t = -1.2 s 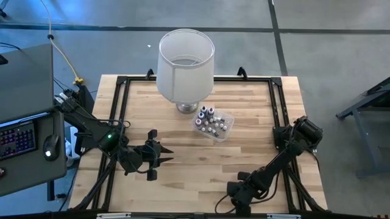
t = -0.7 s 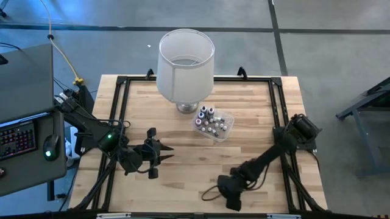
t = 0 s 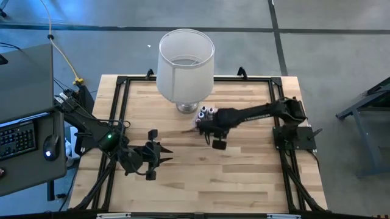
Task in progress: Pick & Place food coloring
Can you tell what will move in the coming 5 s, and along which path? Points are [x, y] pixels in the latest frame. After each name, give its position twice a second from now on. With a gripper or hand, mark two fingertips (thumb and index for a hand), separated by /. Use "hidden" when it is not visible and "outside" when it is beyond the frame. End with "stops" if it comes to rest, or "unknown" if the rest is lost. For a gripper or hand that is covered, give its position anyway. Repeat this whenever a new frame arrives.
robot's left gripper: [173, 153]/[173, 157] [172, 153]/[172, 157] [172, 149]/[172, 154] [147, 124]/[148, 128] [152, 128]/[152, 132] [152, 131]/[152, 134] [154, 136]/[154, 139] stops
robot's right gripper: [221, 133]/[221, 130] [222, 135]/[222, 131] [224, 133]/[225, 129] [227, 118]/[227, 113] [240, 129]/[240, 124] [244, 130]/[244, 125] stops

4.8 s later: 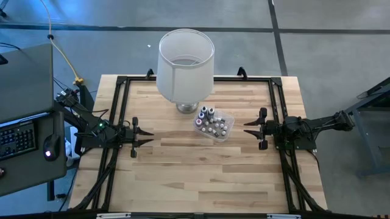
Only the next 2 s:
human hand: outside outside [25, 163]/[33, 150] [37, 152]/[44, 142] [39, 152]/[45, 142]

